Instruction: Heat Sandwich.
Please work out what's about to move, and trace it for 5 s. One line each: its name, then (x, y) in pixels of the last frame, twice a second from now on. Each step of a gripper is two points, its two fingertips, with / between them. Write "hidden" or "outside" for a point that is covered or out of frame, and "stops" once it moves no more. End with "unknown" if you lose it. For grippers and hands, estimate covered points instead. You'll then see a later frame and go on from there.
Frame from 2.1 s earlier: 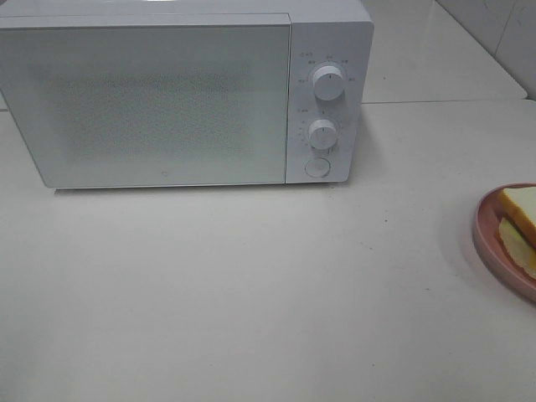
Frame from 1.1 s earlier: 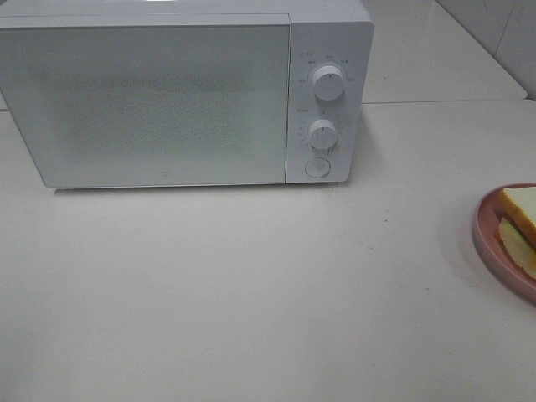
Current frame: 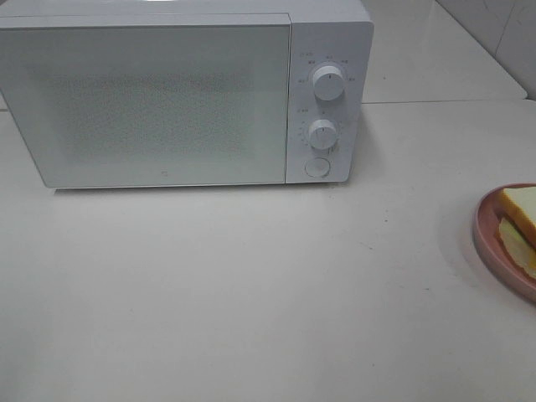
black robot gripper: outside outside outside outside outside outside (368, 132)/(377, 127) (347, 161)/(354, 157) (327, 179)/(333, 175) (313, 176)/(319, 173) (315, 172)/(320, 170)

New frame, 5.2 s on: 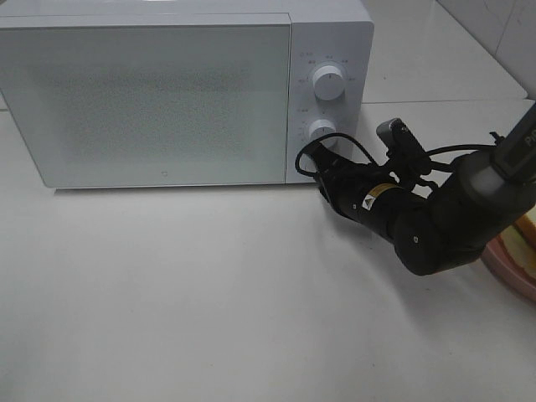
white microwave door: (152, 104) (152, 104) (152, 104) (152, 104) (149, 115) (128, 148) (73, 195) (46, 210) stops
black robot gripper: (316, 171)/(321, 168) (315, 170)/(320, 168) (314, 169)/(319, 167) (314, 169)/(319, 167) (314, 169)/(319, 166) (314, 168)/(319, 166) (314, 168)/(319, 166) (315, 168)/(320, 166) (329, 170)/(334, 167) (352, 175)/(358, 172) (374, 181)/(380, 177)

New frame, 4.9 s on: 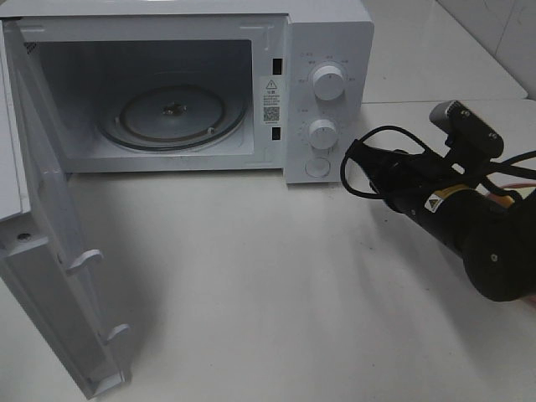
black robot gripper: (372, 183)/(378, 178) (381, 174)/(388, 170) (367, 178)/(387, 176) (374, 178)/(420, 172) (426, 169)/(489, 160) (457, 176)/(521, 171) (460, 200)/(522, 195) (464, 223)/(523, 220) (455, 246)/(506, 243) (462, 259)/(496, 253) (476, 259)/(493, 251)

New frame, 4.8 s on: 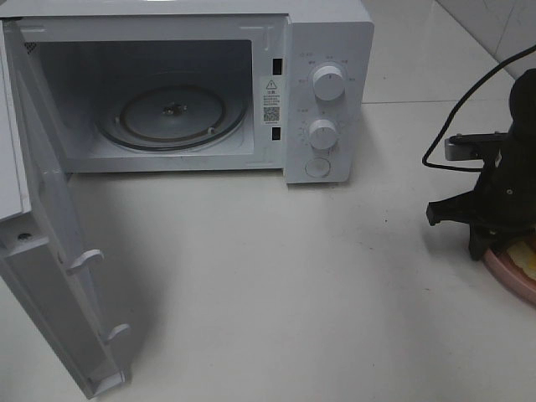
pink plate with sandwich: (523, 243) (523, 243) (530, 248) hidden hidden hidden (523, 218) (492, 210) (439, 203) (370, 193) (307, 186)
black robot gripper: (476, 259)/(493, 251) (476, 259)/(492, 251) (497, 252)/(512, 245) (520, 246)/(529, 239) (534, 233)/(534, 225) (525, 230)/(528, 220) (479, 239)/(492, 223) (443, 237)/(455, 217) (399, 242)/(409, 217) (358, 236)/(365, 211) (327, 224)/(331, 198)

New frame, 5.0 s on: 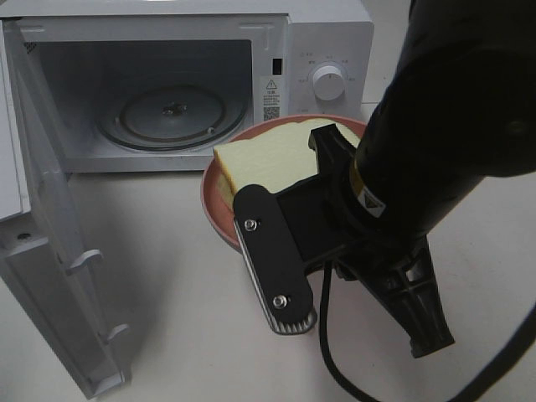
pink plate with sandwich: (307, 186) (255, 195) (224, 182) (206, 160) (188, 137) (175, 116) (181, 105) (184, 106) (184, 105) (184, 102) (185, 107)
black robot gripper: (327, 224)/(331, 198) (282, 232)/(286, 206) (252, 214)/(255, 191) (233, 189)/(236, 169) (214, 164)/(217, 147) (199, 141)/(202, 126) (203, 130)/(205, 116) (205, 131)/(208, 118) (206, 131)/(208, 118) (205, 130)/(207, 116) (204, 137)/(210, 118)

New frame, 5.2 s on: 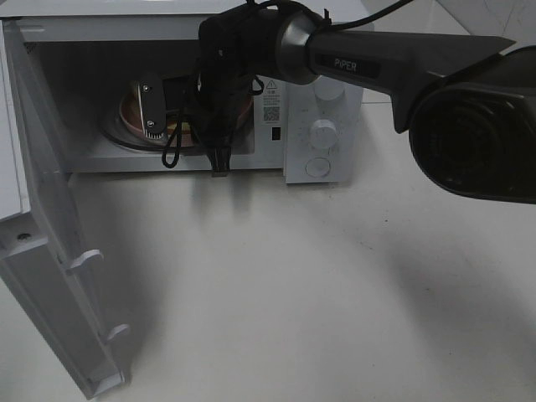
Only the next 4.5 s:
black robot gripper: (204, 142)/(212, 120) (203, 147)/(217, 119) (201, 149)/(218, 119) (198, 148)/(218, 116) (210, 164)/(234, 135) (222, 181)/(251, 154) (242, 196)/(276, 172) (304, 198)/(346, 179) (420, 170)/(461, 159) (503, 178)/(534, 167)

